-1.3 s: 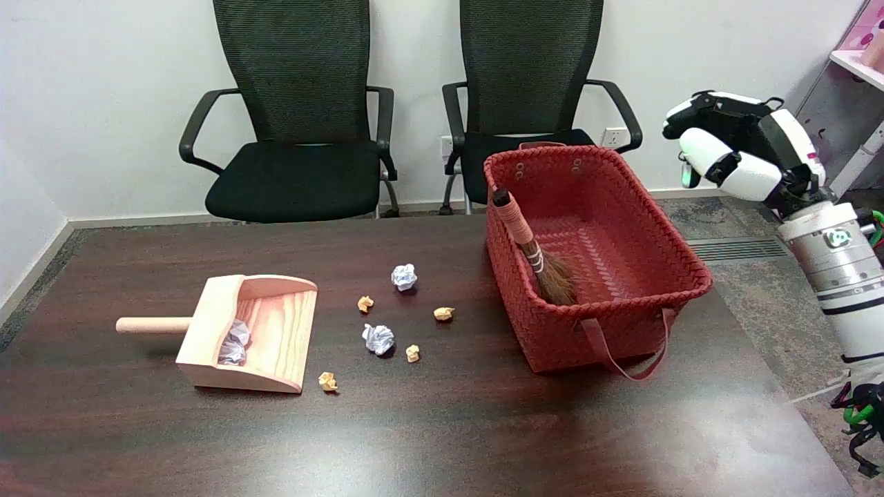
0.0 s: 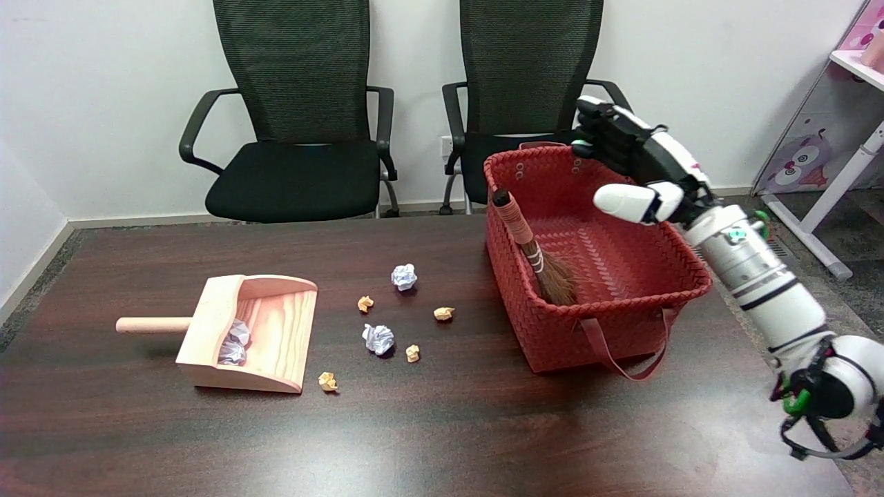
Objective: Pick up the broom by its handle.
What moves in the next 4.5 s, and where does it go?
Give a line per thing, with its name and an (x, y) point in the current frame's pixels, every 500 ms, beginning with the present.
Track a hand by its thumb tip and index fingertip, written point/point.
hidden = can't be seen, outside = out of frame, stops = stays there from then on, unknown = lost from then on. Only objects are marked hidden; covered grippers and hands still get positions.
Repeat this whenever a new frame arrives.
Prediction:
small straw broom: (536, 253) (536, 253) (536, 253) (536, 253) (536, 253) (535, 253) (532, 246) (532, 231) (541, 203) (541, 160)
white and black robot hand: (599, 202)/(580, 104) (545, 207)/(528, 121) (490, 213)/(475, 138) (468, 222)/(457, 156) (470, 229)/(450, 168) (517, 246)/(486, 196) (518, 240)/(493, 192) (521, 217)/(499, 168) (529, 179)/(507, 130) (533, 128)/(514, 68)

